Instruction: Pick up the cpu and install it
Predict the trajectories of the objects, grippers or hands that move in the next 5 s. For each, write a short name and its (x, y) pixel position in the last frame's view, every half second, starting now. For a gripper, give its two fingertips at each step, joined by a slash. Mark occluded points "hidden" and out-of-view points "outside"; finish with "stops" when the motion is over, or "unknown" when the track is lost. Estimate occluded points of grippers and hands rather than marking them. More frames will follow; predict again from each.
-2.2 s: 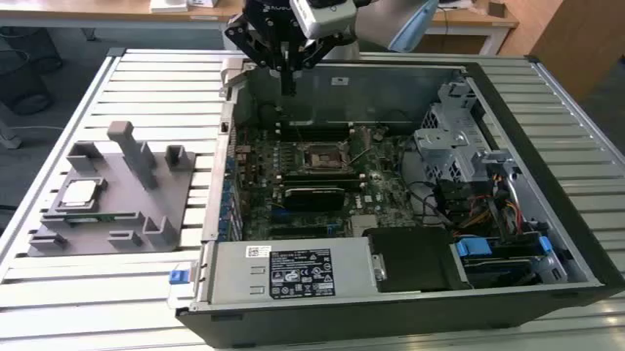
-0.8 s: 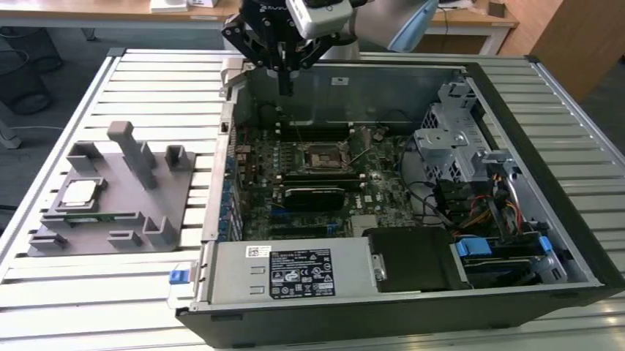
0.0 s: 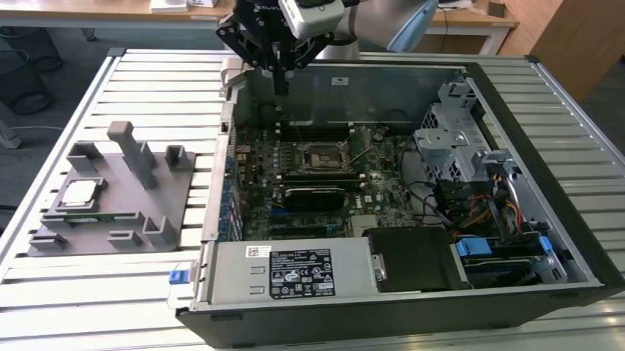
gripper: (280, 100)/(280, 100) (278, 101)/(278, 101) (276, 101)/(276, 101) (274, 101)/(274, 101) (273, 101)/(272, 101) (271, 101)/(270, 101) (268, 101)/(268, 101) (264, 101)/(263, 101) (260, 102)/(260, 102) (255, 102)/(254, 102) (250, 102)/(250, 102)

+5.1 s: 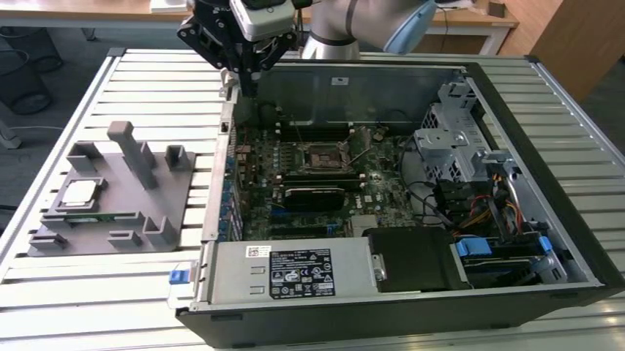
gripper: (249, 102)/(249, 102) (245, 102)/(244, 102) (242, 103)/(241, 103) (238, 103)/(238, 103) (235, 103)/(234, 103) (230, 103)/(230, 103) (226, 103)/(226, 103) (222, 104)/(221, 104) (218, 104)/(217, 104) (214, 104)/(213, 104) (209, 104)/(209, 104)

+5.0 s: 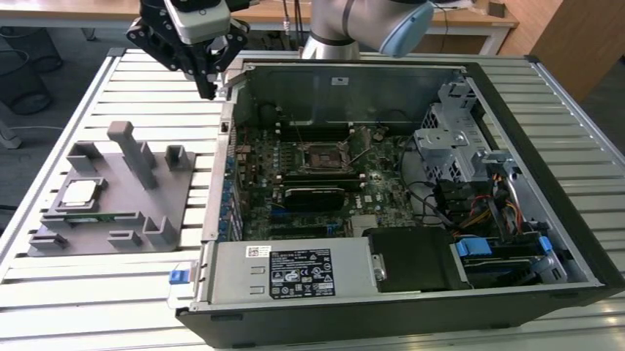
gripper: (209, 104)/(209, 104) (206, 104)/(205, 104) (202, 105)/(202, 105) (199, 105)/(199, 105) (196, 105)/(195, 105) (193, 105)/(192, 105) (190, 105)/(190, 105) (188, 106)/(187, 106) (185, 106)/(185, 106) stops

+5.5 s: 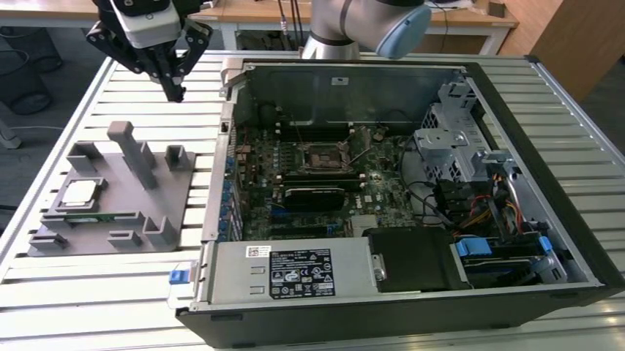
gripper: (179, 107)/(179, 107) (176, 107)/(176, 107) (172, 108)/(172, 108) (169, 108)/(168, 108) (166, 109)/(165, 109) (162, 109)/(162, 109) (158, 110)/(158, 110) (154, 110)/(153, 110) (149, 111)/(149, 111) (143, 111)/(142, 111) (137, 111)/(136, 111)

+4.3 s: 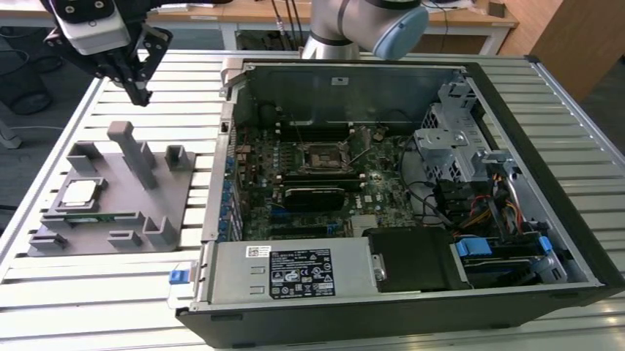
gripper: (146, 111)/(145, 111) (139, 111)/(139, 111) (134, 112)/(133, 112) (130, 112)/(129, 112) (126, 113)/(126, 113) (122, 113)/(122, 113) (119, 114)/(118, 114) (114, 114)/(114, 114) (111, 115)/(110, 115) (107, 115)/(106, 115) (103, 116)/(102, 116)

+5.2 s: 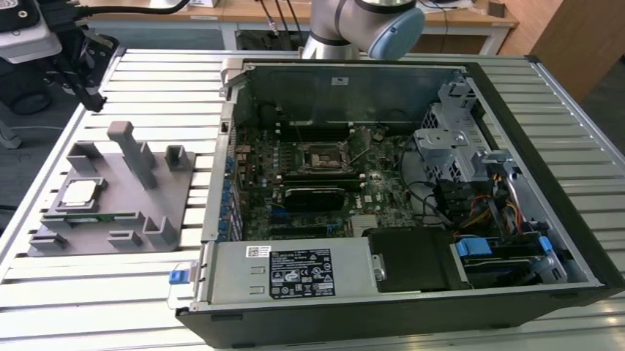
gripper: (101, 116)/(101, 116) (97, 117)/(96, 117) (90, 117)/(90, 117) (86, 118)/(85, 118) (83, 119)/(83, 119) (81, 119)/(81, 119) (79, 120)/(79, 120) (77, 120)/(77, 120) (75, 121)/(75, 121) stops

